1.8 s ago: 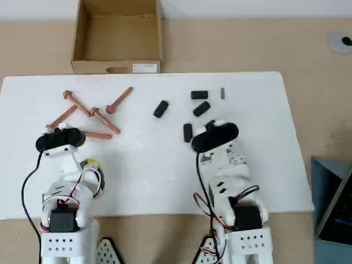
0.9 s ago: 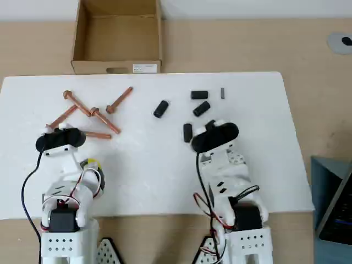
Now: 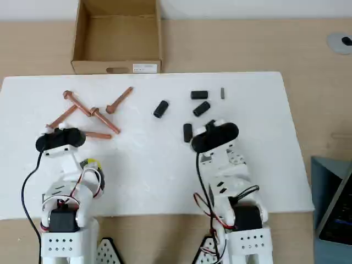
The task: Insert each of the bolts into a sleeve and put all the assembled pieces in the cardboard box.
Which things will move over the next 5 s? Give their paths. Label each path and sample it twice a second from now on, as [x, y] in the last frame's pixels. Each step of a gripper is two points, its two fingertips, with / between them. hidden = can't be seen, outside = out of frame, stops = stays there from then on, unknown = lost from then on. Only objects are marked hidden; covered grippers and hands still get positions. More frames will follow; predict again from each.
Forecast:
left gripper: [85, 162]/[90, 161] [85, 162]/[90, 161] [85, 162]/[90, 161] [85, 162]/[90, 161] [84, 161]/[89, 160] [81, 154]/[86, 153] [73, 141]/[78, 139] [64, 135]/[69, 134] stops
right gripper: [207, 158]/[213, 156] [207, 158]/[213, 156] [207, 158]/[213, 156] [207, 158]/[213, 156] [208, 158]/[213, 157] [213, 158]/[218, 157] [221, 150]/[227, 148] [222, 133]/[228, 132] [209, 128]/[217, 126] [192, 129]/[204, 125] [184, 133]/[198, 128]

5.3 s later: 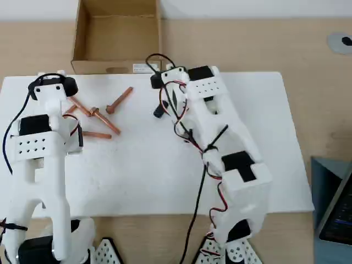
black sleeve: [188, 133] [187, 133] [188, 133] [186, 122] hidden hidden hidden hidden hidden hidden hidden
left gripper: [64, 136]/[69, 135] [64, 136]/[69, 135] [64, 136]/[69, 135] [64, 145]/[69, 144] [62, 128]/[67, 126] [64, 115]/[69, 112] [63, 108]/[69, 104] [65, 107]/[71, 102] [65, 104]/[73, 97] [66, 103]/[77, 94] [70, 104]/[77, 98]
right gripper: [183, 136]/[197, 131] [182, 136]/[192, 131] [183, 135]/[192, 131] [182, 124]/[191, 120] [206, 127]/[216, 124] [243, 146]/[253, 146] [242, 149]/[253, 149] stops

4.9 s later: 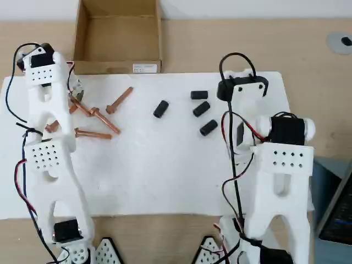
black sleeve: hidden hidden hidden hidden [247, 152] [228, 144] [194, 144] [168, 162] [159, 171] [159, 171] hidden
copper bolt: [78, 103] [78, 103] [84, 90] [90, 76] [98, 112] [101, 131] [107, 136] [126, 140] [138, 145] [143, 150] [148, 160]
left gripper: [70, 104]/[76, 98] [72, 102]/[78, 98] [78, 84]/[83, 81] [83, 66]/[89, 64] [94, 98]/[102, 96] [95, 118]/[104, 117] [98, 128]/[107, 126] [114, 134]/[124, 131] [126, 138]/[137, 135] [131, 142]/[141, 140] [136, 150]/[147, 150]
right gripper: [242, 150]/[252, 150] [242, 150]/[252, 150] [245, 147]/[256, 146] [248, 145]/[259, 143] [244, 151]/[255, 149] [223, 147]/[234, 144] [190, 149]/[201, 144] [164, 168]/[174, 161] [155, 177]/[164, 169] stops

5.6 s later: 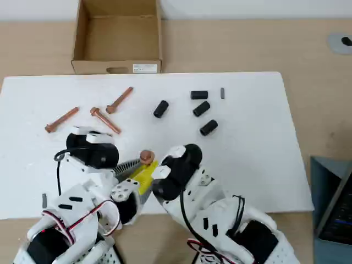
black sleeve: hidden [159, 171] hidden hidden hidden hidden [152, 66] [137, 32] hidden hidden hidden
copper bolt: [155, 170] [151, 164] [155, 165] [164, 171] hidden hidden hidden hidden hidden [135, 56] hidden
left gripper: [141, 161]/[153, 162] [135, 150]/[151, 153] [125, 144]/[138, 147] [112, 141]/[118, 143] [97, 148]/[101, 148] [80, 161]/[85, 160] [75, 164]/[80, 163] stops
right gripper: [155, 177]/[164, 169] [155, 177]/[164, 169] [159, 179]/[169, 172] [166, 184]/[175, 177] [171, 165]/[181, 158] [174, 129]/[185, 124] [148, 70]/[158, 65] [133, 36]/[142, 31] [133, 48]/[142, 43] [131, 47]/[146, 39] [144, 52]/[158, 46]

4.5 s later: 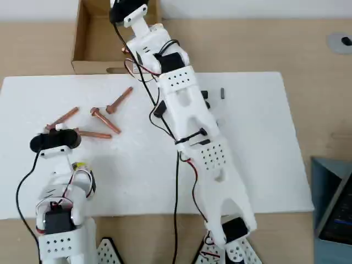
right gripper: [131, 47]/[146, 39] [144, 52]/[158, 46] [156, 57]/[170, 53] [171, 69]/[185, 66] [174, 100]/[188, 101] [156, 107]/[170, 108] [151, 108]/[166, 109] [151, 108]/[165, 110] [153, 108]/[163, 109] [153, 92]/[163, 93] [171, 95]/[181, 97]

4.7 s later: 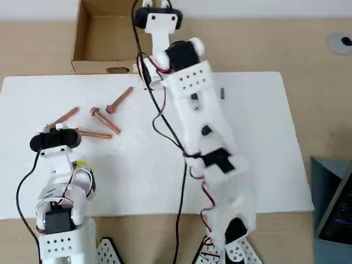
black sleeve: hidden hidden [226, 132] [234, 142] [239, 151] [240, 155] [240, 155] [240, 155] [240, 155] [240, 151] [239, 145]
copper bolt: [105, 120] [105, 120] [105, 120] [105, 120] [105, 120] [105, 120] [105, 121] [105, 121] [105, 122] [114, 110] [113, 126]
left gripper: [75, 163]/[80, 162] [71, 160]/[76, 159] [67, 158]/[72, 157] [63, 148]/[68, 145] [73, 140]/[78, 135] [82, 128]/[89, 122] [86, 122]/[94, 115] [91, 121]/[97, 115] [95, 120]/[101, 114] [106, 104]/[112, 100] [106, 114]/[113, 110]
right gripper: [152, 81]/[162, 82] [183, 105]/[194, 106] [214, 128]/[225, 130] [228, 143]/[239, 145] [233, 153]/[244, 156] [234, 157]/[245, 160] [234, 158]/[245, 161] [234, 158]/[245, 161] [234, 158]/[245, 161] [234, 155]/[246, 157] [232, 150]/[245, 152]

